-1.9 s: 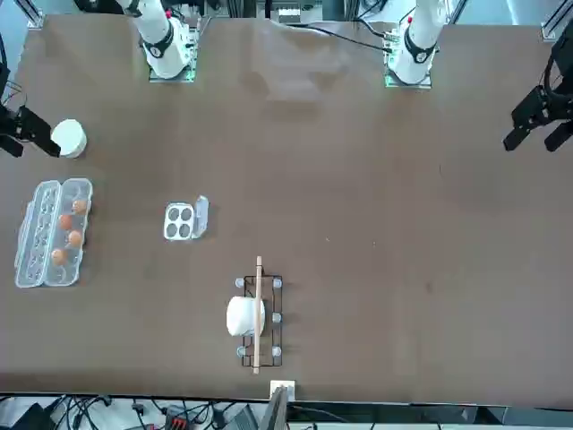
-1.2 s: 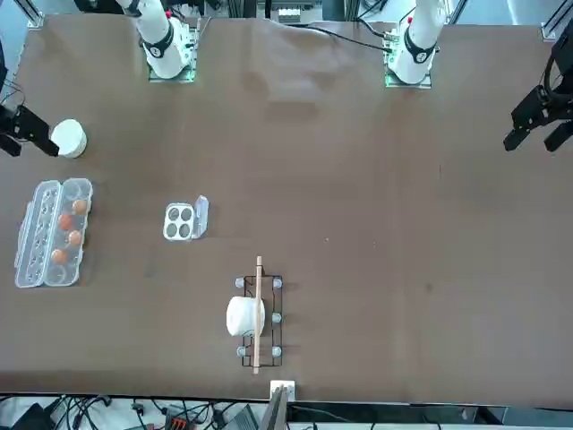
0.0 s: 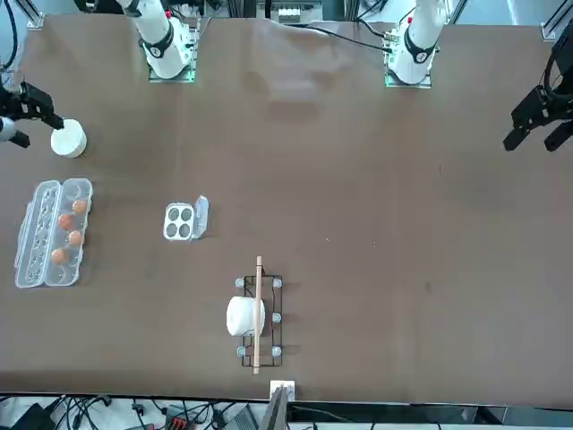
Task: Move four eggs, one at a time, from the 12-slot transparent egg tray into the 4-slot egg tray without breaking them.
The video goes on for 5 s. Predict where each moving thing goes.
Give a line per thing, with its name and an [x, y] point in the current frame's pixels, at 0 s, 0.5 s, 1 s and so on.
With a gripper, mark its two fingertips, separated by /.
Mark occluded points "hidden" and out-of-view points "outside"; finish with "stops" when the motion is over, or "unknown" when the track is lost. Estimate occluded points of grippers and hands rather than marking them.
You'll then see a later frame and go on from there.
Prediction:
left gripper: [62, 126]/[28, 144] [55, 111]/[26, 139] [57, 125]/[37, 158] [64, 133]/[47, 164] [74, 142]/[59, 170] [75, 163]/[61, 190] [73, 177]/[61, 205] [76, 186]/[67, 214] [81, 188]/[72, 216] [82, 191]/[75, 219] [83, 193]/[76, 220]

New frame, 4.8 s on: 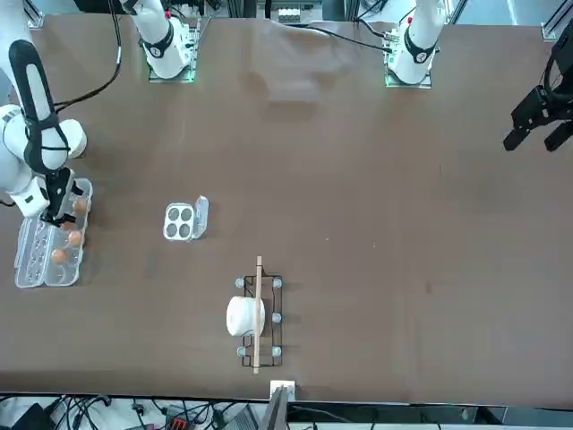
brown egg: [80, 207] [80, 207] [80, 207] [80, 207] [79, 207] [72, 204] [70, 192] [99, 195] [130, 205] [154, 212] [172, 217]
left gripper: [82, 193]/[75, 220] [84, 194]/[77, 219] [85, 195]/[78, 218] [86, 196]/[80, 217] [84, 197]/[79, 217] [77, 194]/[71, 214] [76, 182]/[68, 202] [106, 186]/[94, 202] [139, 198]/[126, 211] [163, 205]/[151, 218] [180, 210]/[171, 223]

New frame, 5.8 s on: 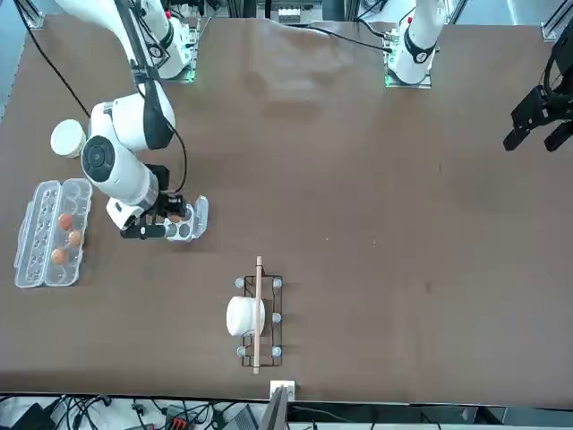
left gripper: [183, 210]/[173, 222] [181, 214]/[169, 226] [183, 218]/[172, 231] [186, 216]/[176, 229] [190, 213]/[180, 226] [191, 211]/[181, 224] [192, 209]/[181, 224] [182, 208]/[165, 223] [139, 210]/[120, 224] [89, 202]/[71, 221] [70, 206]/[52, 232]

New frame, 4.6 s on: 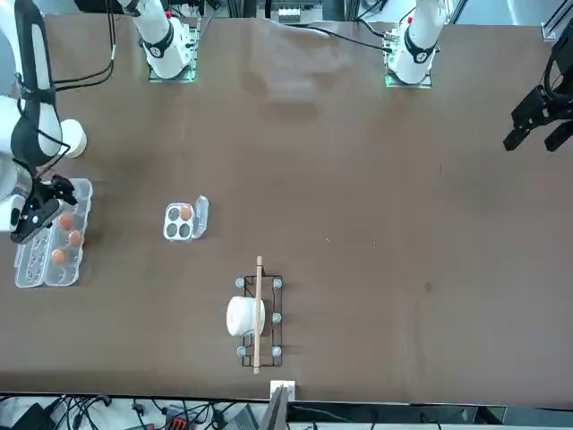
left gripper: [76, 201]/[58, 220] [68, 208]/[50, 236] [76, 213]/[64, 243] [74, 219]/[64, 248] [75, 222]/[67, 251] [79, 222]/[72, 250] [81, 223]/[74, 249] [81, 225]/[74, 248] [81, 228]/[74, 248] [77, 229]/[71, 249] [73, 227]/[65, 247]

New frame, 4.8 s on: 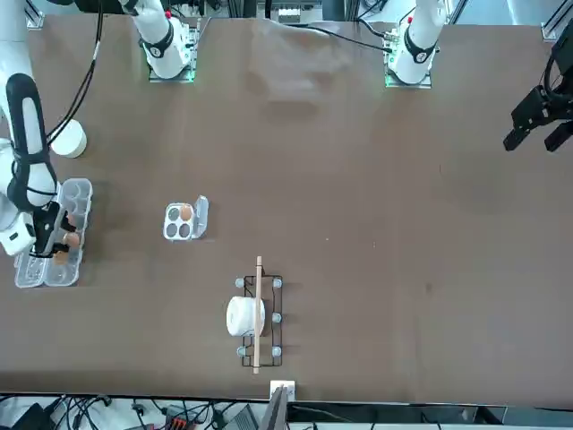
brown egg: [72, 240] [66, 236] [85, 233] [116, 232] [155, 234] [176, 234] [180, 230] [181, 229] stops
left gripper: [75, 229]/[69, 249] [70, 225]/[62, 245] [90, 222]/[79, 241] [122, 224]/[109, 240] [162, 227]/[150, 241] [183, 226]/[173, 240] [186, 222]/[177, 236] [182, 222]/[171, 236] [175, 222]/[163, 236] [169, 223]/[154, 236] [138, 219]/[121, 236]

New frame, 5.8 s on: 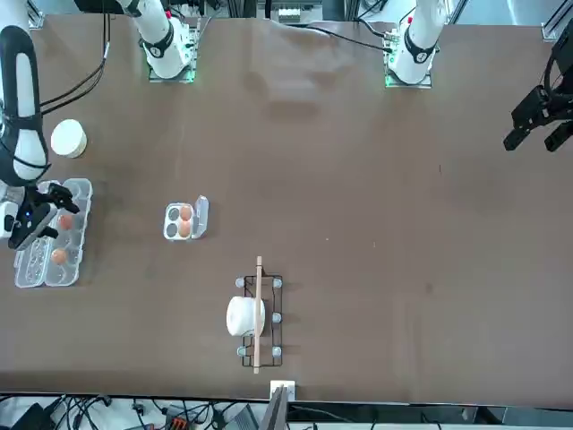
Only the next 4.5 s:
left gripper: [78, 211]/[57, 235] [71, 206]/[55, 233] [69, 203]/[57, 231] [69, 202]/[59, 229] [69, 200]/[61, 228] [70, 202]/[62, 229] [71, 204]/[64, 231] [72, 206]/[64, 232] [71, 209]/[64, 232] [71, 211]/[64, 232]

